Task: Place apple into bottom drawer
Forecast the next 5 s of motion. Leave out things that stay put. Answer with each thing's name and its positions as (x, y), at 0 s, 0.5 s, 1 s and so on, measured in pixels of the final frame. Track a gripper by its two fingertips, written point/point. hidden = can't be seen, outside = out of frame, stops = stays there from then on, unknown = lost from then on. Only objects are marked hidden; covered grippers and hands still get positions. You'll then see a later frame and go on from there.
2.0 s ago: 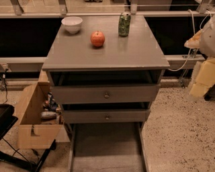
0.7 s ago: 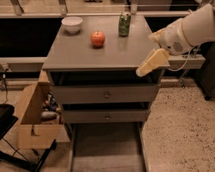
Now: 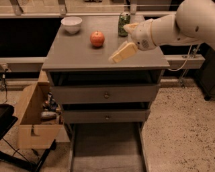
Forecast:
red apple: (97, 39) (97, 39) (97, 39) (97, 39) (97, 39) (97, 39) (97, 39) (96, 39) (94, 39) (93, 39) (93, 37)
robot gripper: (110, 61)/(124, 27) (107, 57)/(122, 24) (101, 48)/(120, 19) (94, 37)/(116, 12) (92, 34)/(115, 10) (87, 37)/(108, 14) (83, 40)/(104, 19) (84, 44)/(100, 27) (86, 44)/(96, 33) (87, 44)/(94, 34) (87, 42)/(94, 33)

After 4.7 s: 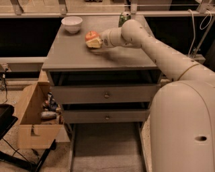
red apple: (92, 39) (93, 36) (100, 31) (111, 29) (116, 50) (121, 78) (128, 107) (130, 117) (126, 120) (121, 125) (115, 132)
robot gripper: (87, 44)/(94, 34) (88, 41)/(95, 32) (94, 37)/(102, 27) (104, 35)/(113, 25) (110, 56)/(119, 45) (114, 84)/(125, 73) (121, 115)/(131, 102) (124, 123)/(134, 111) (121, 126)/(130, 115) (117, 131)/(125, 119) (111, 138)/(118, 127)

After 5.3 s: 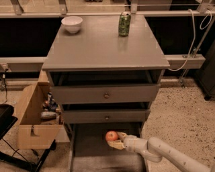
red apple: (112, 137) (111, 139) (109, 139) (107, 139) (107, 140) (106, 141) (105, 142) (105, 142) stops
robot gripper: (108, 142)/(115, 132) (107, 144)/(114, 134) (105, 144)/(112, 134) (104, 144)/(110, 134) (103, 145)/(110, 135) (103, 146)/(109, 136) (102, 147)/(108, 137) (102, 148)/(108, 137) (101, 154)/(112, 134) (103, 154)/(114, 135) (112, 156)/(122, 136)

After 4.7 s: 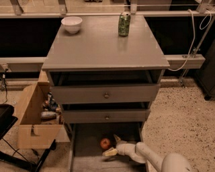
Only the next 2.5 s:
robot gripper: (103, 154)/(114, 135) (116, 156)/(126, 136) (128, 159)/(139, 136) (136, 161)/(152, 137) (141, 161)/(162, 135) (141, 163)/(164, 135)

